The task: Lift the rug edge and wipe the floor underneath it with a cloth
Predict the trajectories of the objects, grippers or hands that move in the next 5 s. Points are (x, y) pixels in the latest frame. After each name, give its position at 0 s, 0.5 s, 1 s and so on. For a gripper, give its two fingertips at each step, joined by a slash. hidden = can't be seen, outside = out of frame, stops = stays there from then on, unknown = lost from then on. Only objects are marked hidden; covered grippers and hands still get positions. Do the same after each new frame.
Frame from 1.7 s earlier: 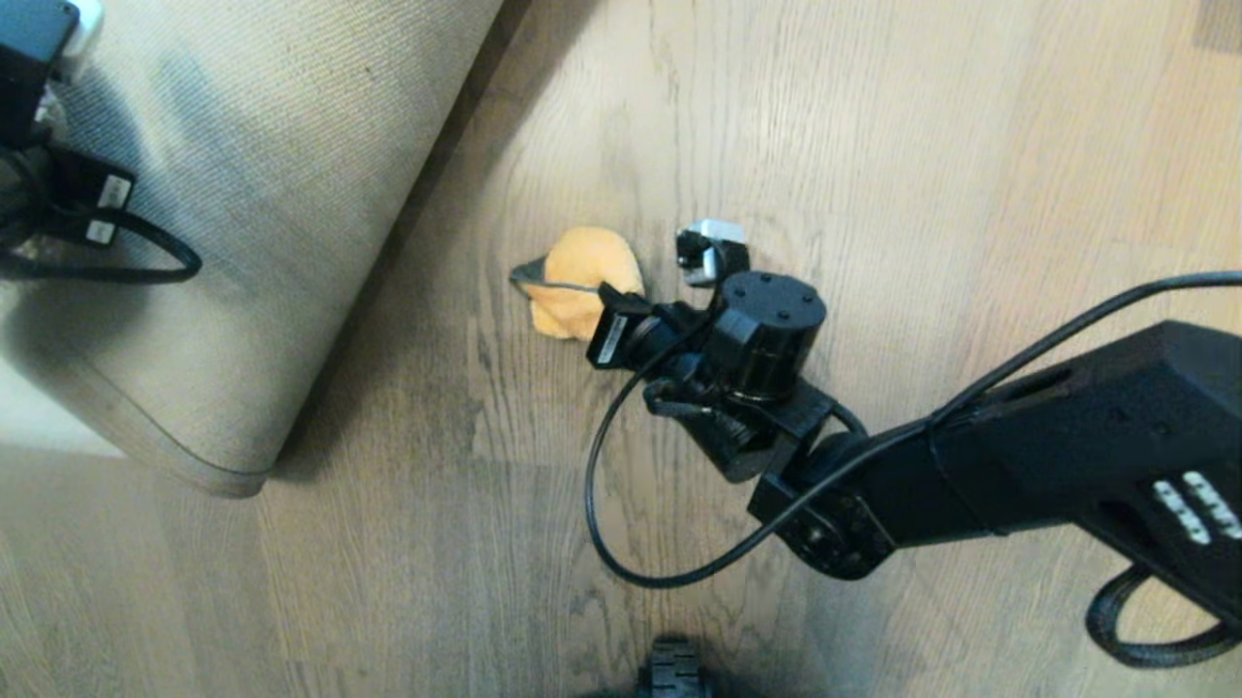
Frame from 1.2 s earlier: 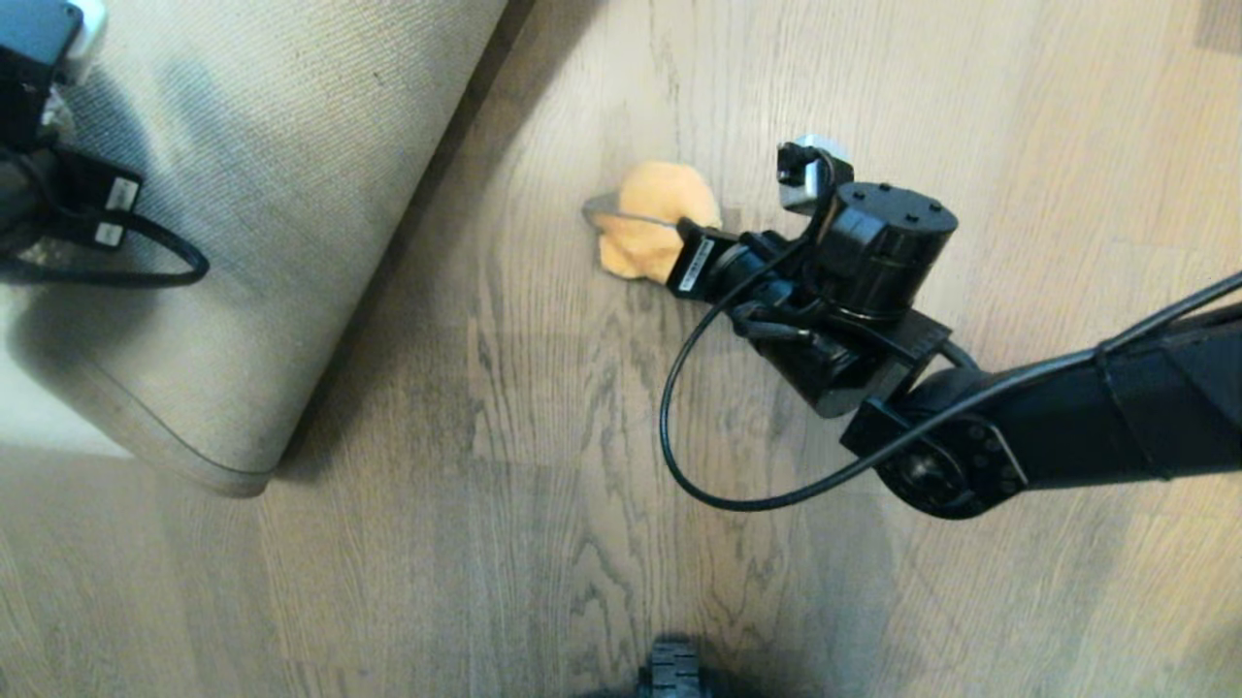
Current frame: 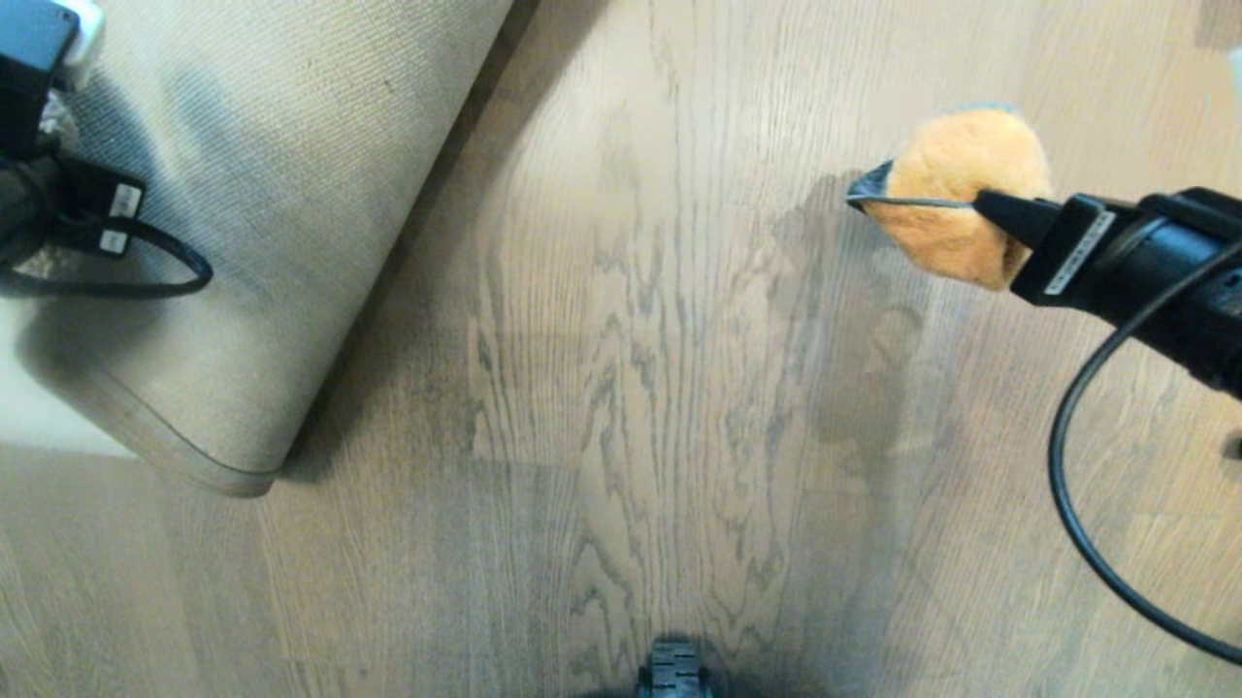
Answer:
orange and gray cloth: (957, 198) (1116, 252) (1210, 299) (1209, 333) (1207, 367) (1199, 377) (1189, 377) (1178, 378) stops
robot's left gripper: (58, 194)/(109, 209) (53, 200)/(105, 214) (54, 201)/(106, 216) (65, 204)/(115, 219) (71, 210)/(121, 224) stops
robot's right gripper: (991, 188)/(995, 189) (1198, 227)/(1203, 228) outside outside outside outside outside outside (1238, 470)/outside outside outside

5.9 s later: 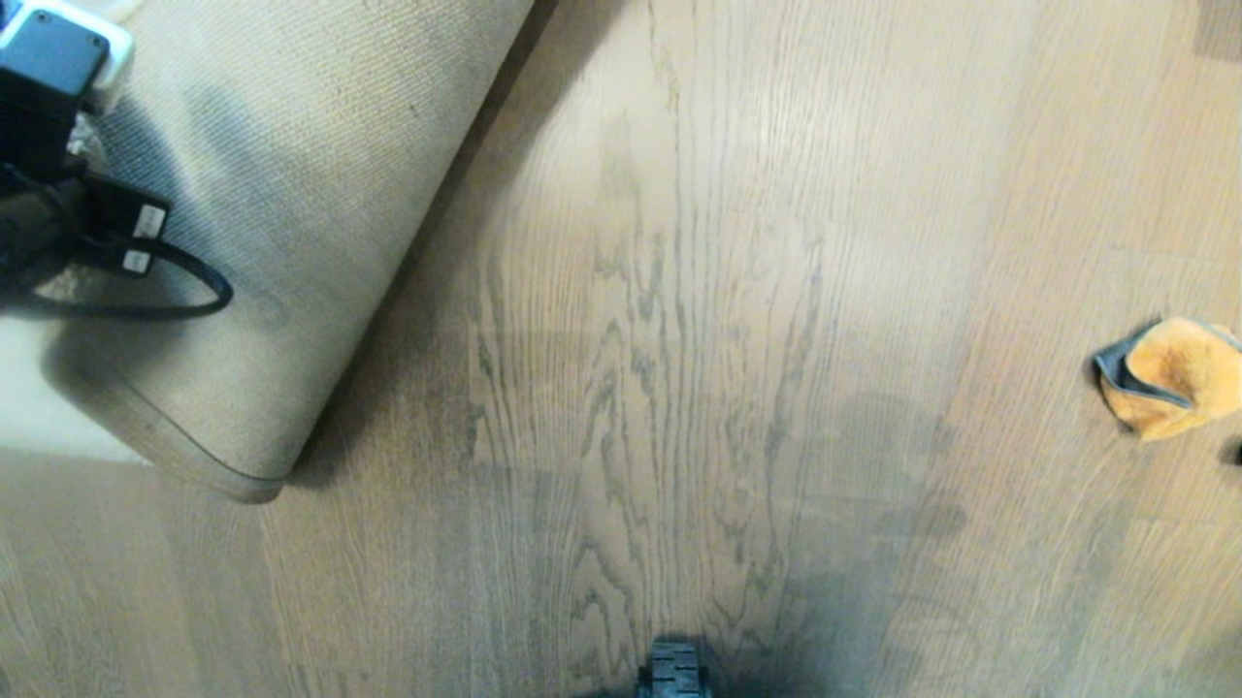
light gray rug: (213, 211) (214, 211) (215, 211) (215, 211) (215, 211) (216, 211) (219, 209) (223, 207) (229, 205) (239, 203) (247, 201)
robot's left gripper: (87, 211)/(136, 225) (94, 211)/(142, 226) (96, 212)/(144, 227) (92, 212)/(141, 227) (92, 204)/(141, 218) (88, 202)/(137, 217) (87, 194)/(136, 207) (101, 188)/(149, 199) (130, 177)/(176, 189) (164, 164)/(209, 177) (185, 163)/(230, 172)

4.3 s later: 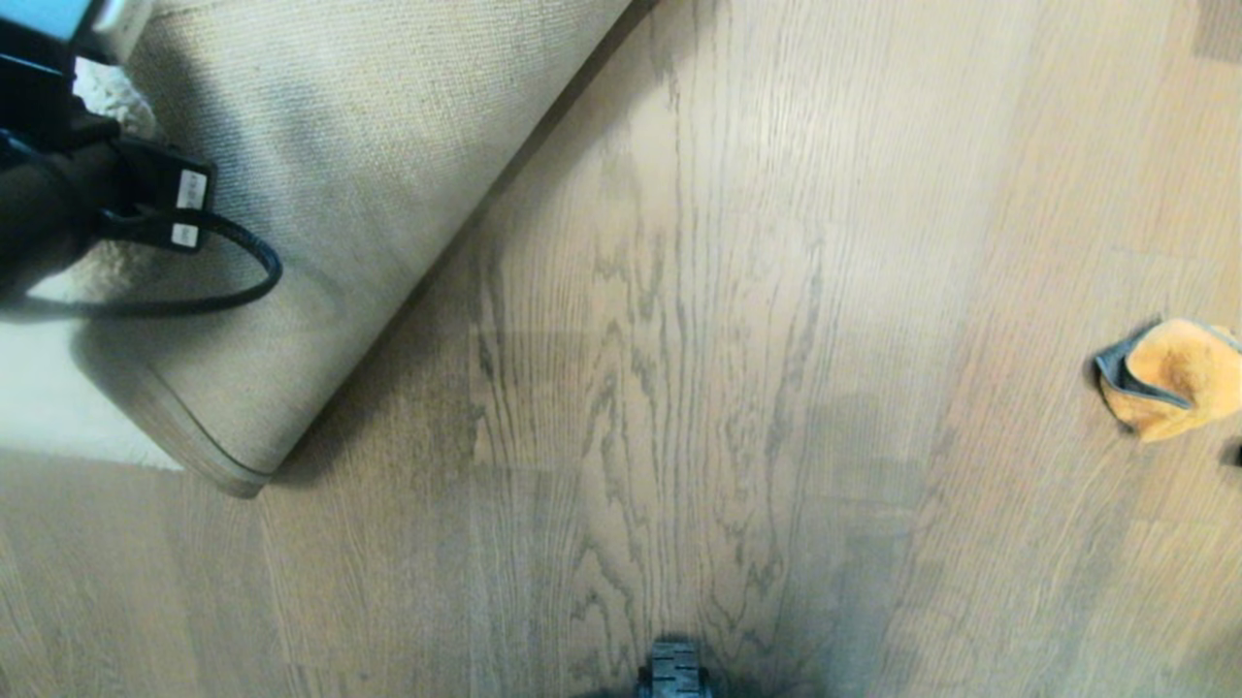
light gray rug: (237, 204) (244, 202) (252, 200) (261, 199) (272, 198) (280, 199) (287, 201) (306, 211) (329, 223) (352, 236) (357, 239)
robot's left gripper: (154, 168)/(199, 180) (176, 163)/(221, 173) (201, 161)/(244, 170) (193, 158)/(263, 171) (179, 168)/(316, 187) (181, 179)/(341, 194) (194, 174)/(360, 184) (242, 168)/(407, 165) (319, 175)/(472, 176) (462, 200)/(603, 211) (556, 275)/(703, 291)

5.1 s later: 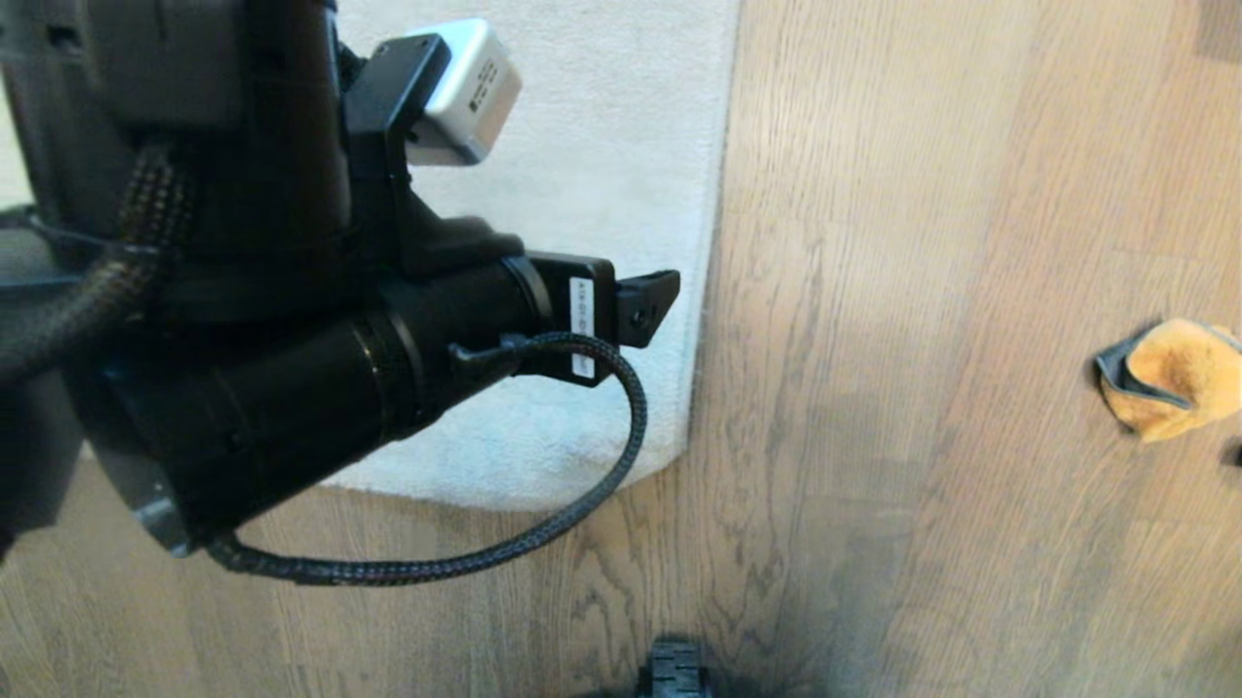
robot's left gripper: (565, 283)/(712, 301) (598, 336)/(730, 357) (675, 389)/(696, 393) (721, 449)/(724, 450) (705, 520)/(708, 521) (671, 537)/(673, 538) (652, 516)/(654, 517) (612, 501)/(614, 502) (587, 485)/(589, 486) (633, 508)/(635, 509) (669, 565)/(672, 566)

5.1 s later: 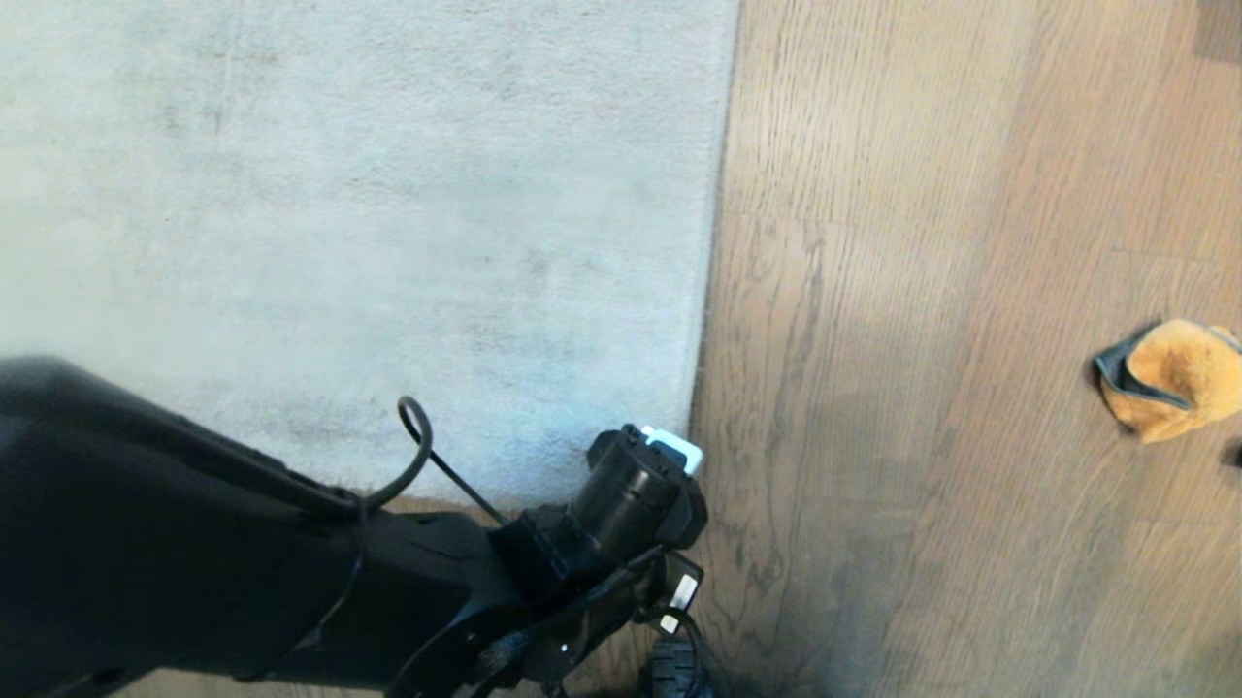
robot's left gripper: (674, 563)/(677, 565) (656, 524)/(658, 526) (630, 508)/(631, 510) (602, 497)/(603, 499) (575, 489)/(577, 491) (608, 512)/(610, 513) (622, 560)/(624, 562) (603, 544)/(605, 545) (675, 444)/(678, 444) (725, 400)/(727, 401) (754, 412)/(757, 412)

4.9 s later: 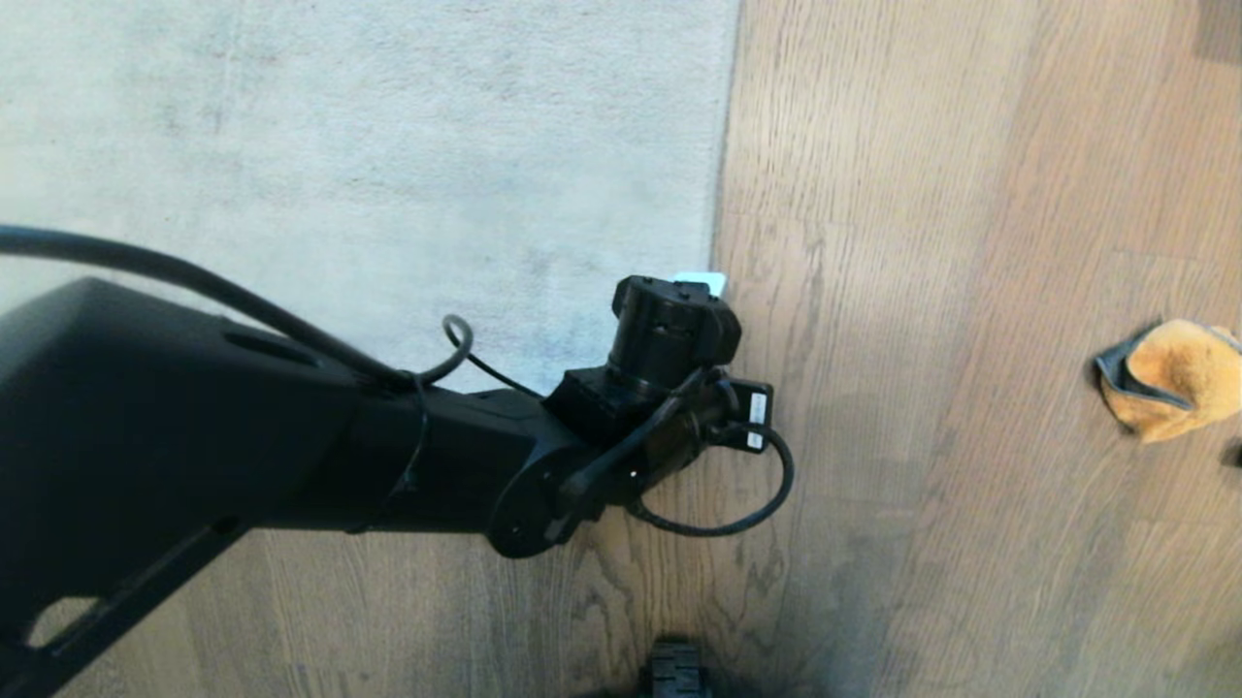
robot's left gripper: (755, 404)/(758, 404) (723, 452)/(725, 453) (678, 460)/(680, 461) (647, 469)/(649, 470) (604, 482)/(606, 483) (621, 505)/(623, 507) (627, 573)/(630, 574) (714, 456)/(716, 456) (741, 452)/(743, 453) (696, 440)/(698, 440) (681, 442)/(683, 443)

